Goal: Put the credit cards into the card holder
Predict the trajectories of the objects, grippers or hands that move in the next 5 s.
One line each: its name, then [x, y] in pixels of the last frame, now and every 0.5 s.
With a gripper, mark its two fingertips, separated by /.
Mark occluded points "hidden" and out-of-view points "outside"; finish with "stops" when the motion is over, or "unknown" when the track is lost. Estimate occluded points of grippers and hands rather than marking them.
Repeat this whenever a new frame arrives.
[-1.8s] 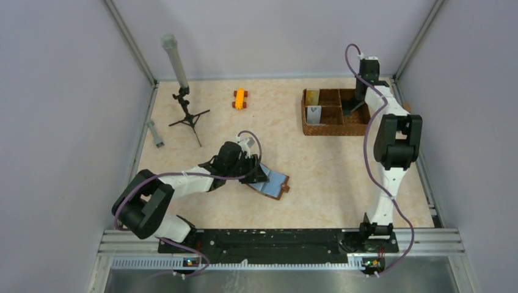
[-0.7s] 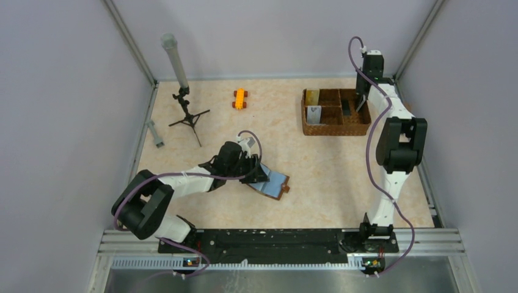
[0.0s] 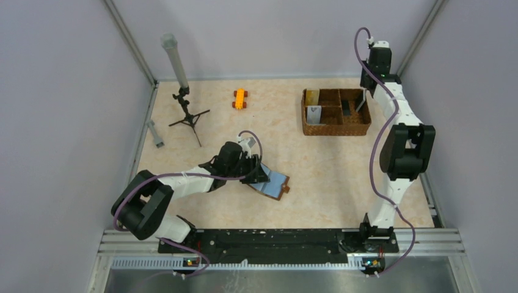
black credit card: [364, 92] hidden [350, 100] [299, 147] [279, 170] [273, 180] [271, 181] [270, 183] [268, 183] stops
robot's left gripper: [264, 180]/[269, 179] [264, 179]/[269, 179] [264, 179]/[270, 178] [260, 175]/[268, 176] [257, 175]/[266, 176] [249, 172]/[261, 174] [247, 175]/[256, 175] [251, 177]/[253, 177] stops
robot's right gripper: [369, 82]/[369, 82] [375, 80]/[375, 80] [363, 90]/[363, 90] [303, 140]/[303, 140] [281, 168]/[281, 168] [282, 175]/[282, 175] [281, 176]/[281, 176] [280, 179]/[280, 179] [278, 178]/[278, 178] [275, 175]/[275, 175] [274, 174]/[274, 174]

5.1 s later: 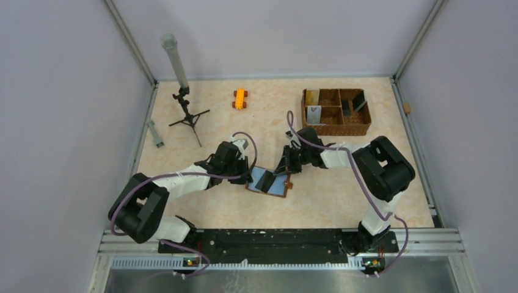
robot's left gripper: [251, 180]/[252, 180] [252, 180]/[253, 180] [253, 181]/[253, 181] [254, 181]/[254, 181] [254, 181]/[254, 181] [258, 180]/[258, 180] stops
robot's right gripper: [274, 174]/[274, 174] [276, 175]/[276, 175] [275, 175]/[275, 175] [274, 174]/[274, 174] [271, 171]/[271, 171] [276, 164]/[283, 164] [276, 172]/[281, 172] [273, 176]/[277, 176] [269, 174]/[272, 174] [265, 176]/[267, 177] [264, 174]/[266, 175]

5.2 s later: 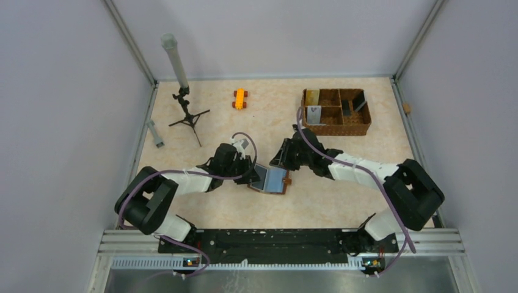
robot's left gripper: [259, 179]/[261, 179] [247, 176]/[261, 175] [238, 168]/[255, 166] [217, 154]/[234, 148] [213, 155]/[231, 149] [215, 156]/[232, 150] [219, 159]/[235, 152] stops
robot's right gripper: [271, 162]/[275, 164] [307, 132]/[325, 133] [344, 117]/[365, 120] [358, 103]/[377, 106] [360, 96]/[377, 96] [363, 97]/[377, 97] [364, 97]/[378, 97] [368, 94]/[376, 94] [363, 94]/[375, 94] [361, 99]/[376, 99] [365, 98]/[374, 98]

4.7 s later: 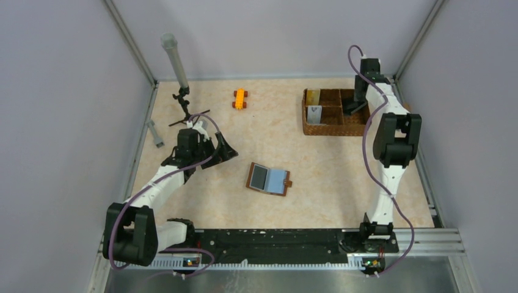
black credit card: [357, 106] [359, 106] [359, 106] [364, 104] [365, 86] [297, 126] [275, 157] [268, 168] [264, 172] [261, 176] [258, 176]
robot's left gripper: [220, 160]/[236, 153] [220, 160]/[236, 153] [220, 161]/[236, 154] [220, 161]/[236, 154] [222, 158]/[238, 153] [250, 154]/[263, 159] [258, 161]/[267, 169] [267, 170]/[267, 170] [265, 177]/[265, 177] [262, 176]/[262, 176] [260, 175]/[260, 175]
robot's right gripper: [363, 100]/[375, 100] [366, 98]/[372, 98] [368, 97]/[368, 97] [365, 95]/[365, 95] [368, 80]/[368, 80] [304, 119]/[305, 119] [277, 154]/[277, 154] [274, 159]/[278, 155] [285, 176]/[295, 176] [287, 182]/[294, 184] [289, 182]/[289, 182]

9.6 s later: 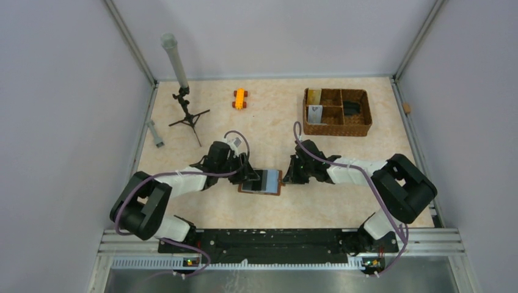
brown card holder with blue sleeves: [261, 181] [262, 181] [264, 181] [265, 180] [265, 180] [265, 180] [266, 180] [265, 181] [269, 181] stops
black credit card: [256, 180] [264, 180] [272, 180] [274, 180] [273, 180] [272, 180] [270, 180] [267, 179] [263, 181] stops
robot's left gripper: [253, 180]/[259, 178] [263, 182]/[268, 180] [264, 180]/[273, 178] [246, 172]/[261, 171] [243, 180]/[253, 179] [247, 181]/[251, 181] [249, 181]/[252, 180] [249, 182]/[251, 181] [251, 181]/[253, 181] [244, 179]/[254, 177] [220, 163]/[238, 157]
robot's right gripper: [284, 182]/[284, 182] [284, 182]/[284, 182] [286, 182]/[286, 182] [286, 176]/[293, 176] [277, 181]/[280, 181] [278, 182]/[279, 183] [275, 182]/[276, 182] [267, 179]/[269, 179] [260, 178]/[262, 178] [257, 176]/[264, 176] [293, 126]/[311, 124]

